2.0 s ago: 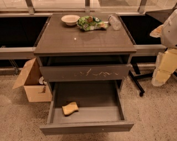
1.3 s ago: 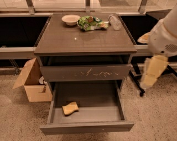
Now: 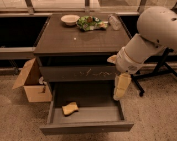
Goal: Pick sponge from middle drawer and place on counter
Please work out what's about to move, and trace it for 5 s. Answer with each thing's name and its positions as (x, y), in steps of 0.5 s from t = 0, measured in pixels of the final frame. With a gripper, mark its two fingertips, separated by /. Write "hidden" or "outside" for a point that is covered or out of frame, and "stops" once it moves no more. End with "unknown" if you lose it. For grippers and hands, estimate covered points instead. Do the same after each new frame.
robot gripper with yellow fingers: (107, 60)/(116, 99) (96, 72)/(106, 108) (87, 82)/(98, 115) (83, 86)/(92, 117) (79, 88)/(87, 117) (76, 89)/(83, 116) (73, 90)/(80, 115) (71, 92)/(77, 117) (70, 94)/(74, 119) (68, 97)/(71, 119) (67, 102)/(70, 115)

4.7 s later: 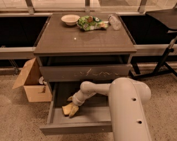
yellow sponge: (70, 108) (70, 107) (70, 106) (71, 105) (75, 104) (75, 98) (74, 92) (74, 87) (74, 82) (74, 78) (77, 67)
robot gripper with yellow fingers: (67, 100)/(70, 117) (67, 102)/(69, 114) (67, 101)/(70, 112) (69, 99)/(72, 111) (72, 99)/(75, 111) (71, 92)/(75, 105) (71, 86)/(75, 100) (70, 80)/(75, 94) (70, 76)/(75, 90) (70, 71)/(75, 86) (72, 60)/(78, 76)

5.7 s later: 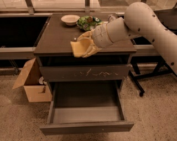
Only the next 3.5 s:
yellow sponge: (82, 48) (86, 43) (91, 39) (95, 36) (97, 34) (100, 34) (99, 38) (98, 43)
robot gripper with yellow fingers: (77, 40)/(83, 57) (82, 36)/(86, 52) (88, 32)/(88, 48) (93, 29)/(91, 43) (96, 29)/(93, 41) (99, 28)/(95, 40) (104, 25)/(98, 44) (108, 22)/(100, 49)

